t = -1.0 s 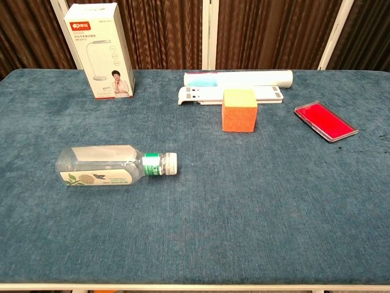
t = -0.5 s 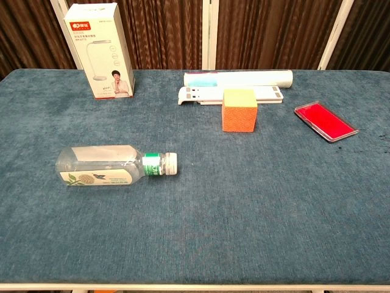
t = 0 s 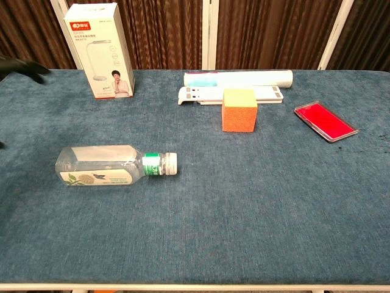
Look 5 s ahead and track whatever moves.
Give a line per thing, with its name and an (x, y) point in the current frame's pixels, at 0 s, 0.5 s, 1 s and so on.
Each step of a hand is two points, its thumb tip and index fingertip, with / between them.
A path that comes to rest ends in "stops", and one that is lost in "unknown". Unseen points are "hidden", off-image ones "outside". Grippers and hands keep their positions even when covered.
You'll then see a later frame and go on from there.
clear plastic bottle with green label: (111, 165) (111, 165) (117, 160) (146, 129) (166, 106) (170, 103) (172, 100) (174, 102) (175, 106) stops
white bottle cap: (172, 164) (172, 164) (178, 159) (210, 104) (230, 67) (235, 60) (237, 56) (238, 58) (240, 66) stops
left robot hand: (3, 146)/(44, 82) (77, 182)/(118, 125) (107, 176)/(131, 139) (137, 144)/(153, 106) (157, 125)/(170, 81) (160, 121)/(172, 76) (163, 120)/(175, 74) (163, 122)/(175, 75) (162, 125)/(176, 80) stops
right robot hand: outside outside outside outside (330, 93)/(277, 40) (301, 97)/(252, 48) (289, 105)/(242, 53) (283, 104)/(237, 50) (281, 106)/(231, 51) (282, 107)/(229, 53) (283, 98)/(233, 44)

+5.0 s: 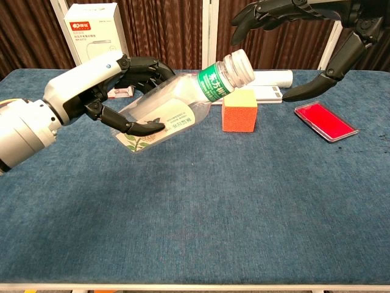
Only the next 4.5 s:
clear plastic bottle with green label: (177, 107) (177, 107) (177, 107) (181, 97) (178, 96) (177, 92) (172, 91) (144, 121) (117, 148) (116, 148)
white bottle cap: (243, 66) (243, 67) (244, 67) (247, 49) (243, 45) (241, 37) (240, 32) (266, 35) (281, 85) (269, 125)
left robot hand: (165, 126)/(177, 81) (165, 126)/(177, 81) (165, 126)/(177, 82) (168, 118)/(179, 71) (165, 117)/(175, 70) (164, 113)/(174, 67) (160, 114)/(169, 68) (134, 137)/(148, 96) (87, 150)/(109, 106) (58, 132)/(79, 74)
right robot hand: (283, 98)/(233, 44) (286, 106)/(237, 53) (285, 102)/(234, 47) (260, 54)/(221, 6) (257, 59)/(223, 18) (247, 55)/(224, 26) (246, 48)/(226, 24) (272, 51)/(252, 25) (288, 98)/(269, 76) (275, 136)/(258, 118)

